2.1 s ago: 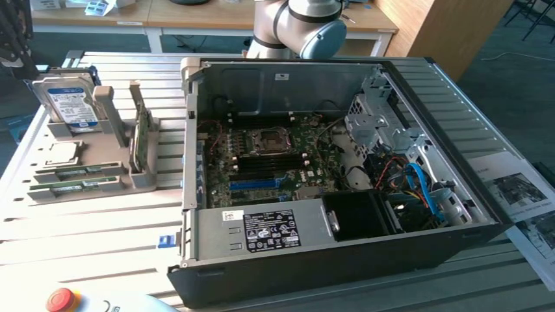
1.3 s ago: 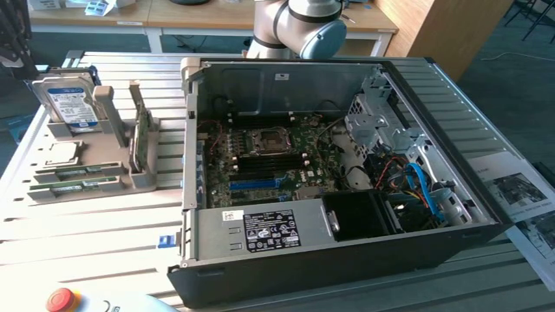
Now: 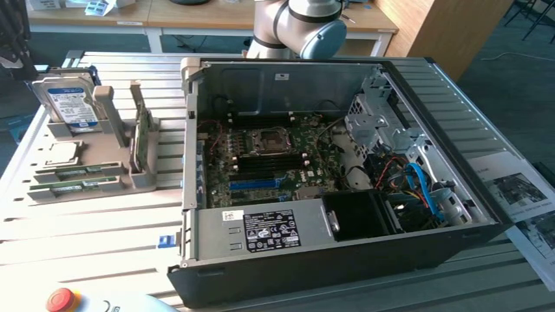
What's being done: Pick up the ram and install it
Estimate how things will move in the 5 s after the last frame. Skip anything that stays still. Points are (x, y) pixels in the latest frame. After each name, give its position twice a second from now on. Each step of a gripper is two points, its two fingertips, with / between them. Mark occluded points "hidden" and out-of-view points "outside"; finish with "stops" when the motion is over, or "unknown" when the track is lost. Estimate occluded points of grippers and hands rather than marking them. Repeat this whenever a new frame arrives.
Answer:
gripper: (31, 81)/(31, 81) (30, 83)/(30, 83) (29, 84)/(29, 84) (28, 86)/(28, 86) (28, 86)/(28, 86) (37, 100)/(37, 100) (40, 105)/(40, 105) (43, 110)/(43, 110) (45, 114)/(45, 114) stops

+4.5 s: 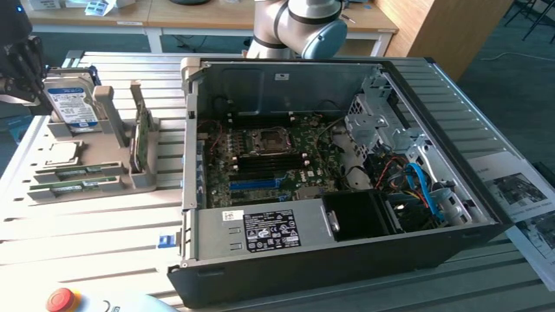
gripper: (46, 114)/(46, 114) (46, 114)/(46, 114) (46, 114)/(46, 114) (47, 111)/(44, 118) (48, 110)/(44, 119) (50, 113)/(46, 122) (52, 116)/(48, 125) (54, 120)/(50, 129) (56, 123)/(52, 132) (58, 126)/(54, 135) (59, 129)/(56, 138)

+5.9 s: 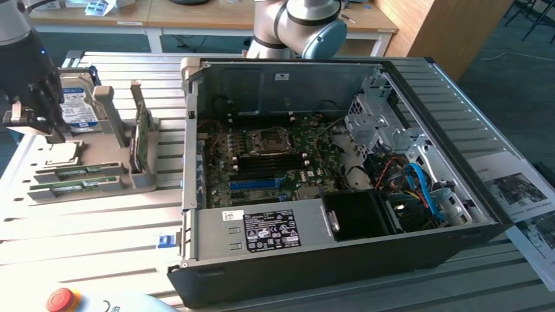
gripper: (62, 133)/(59, 142) (64, 136)/(61, 145) (66, 139)/(63, 148) (67, 141)/(64, 150) (67, 141)/(64, 150) (67, 142)/(64, 151) (67, 143)/(64, 152) (66, 144)/(63, 153) (66, 145)/(63, 154) stops

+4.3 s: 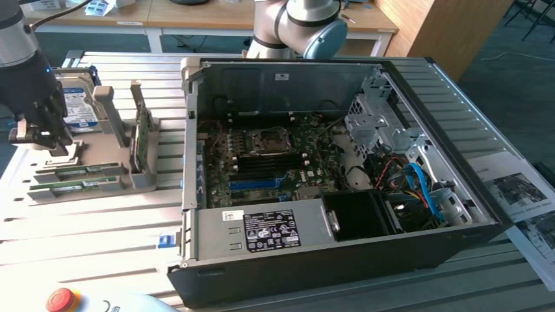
gripper: (66, 146)/(62, 155) (65, 147)/(62, 156) (65, 149)/(61, 158) (64, 150)/(61, 160) (64, 151)/(61, 160) (65, 153)/(62, 162) (66, 155)/(63, 164) (67, 156)/(64, 165) (67, 156)/(64, 166) (66, 159)/(63, 168) (65, 162)/(62, 172)

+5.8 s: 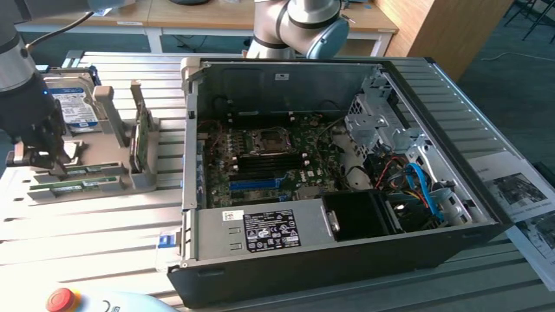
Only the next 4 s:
gripper: (64, 164)/(61, 173) (65, 164)/(62, 174) (65, 164)/(62, 174) (66, 164)/(63, 174) (70, 164)/(67, 174) (74, 164)/(72, 173) (80, 164)/(78, 173) stops

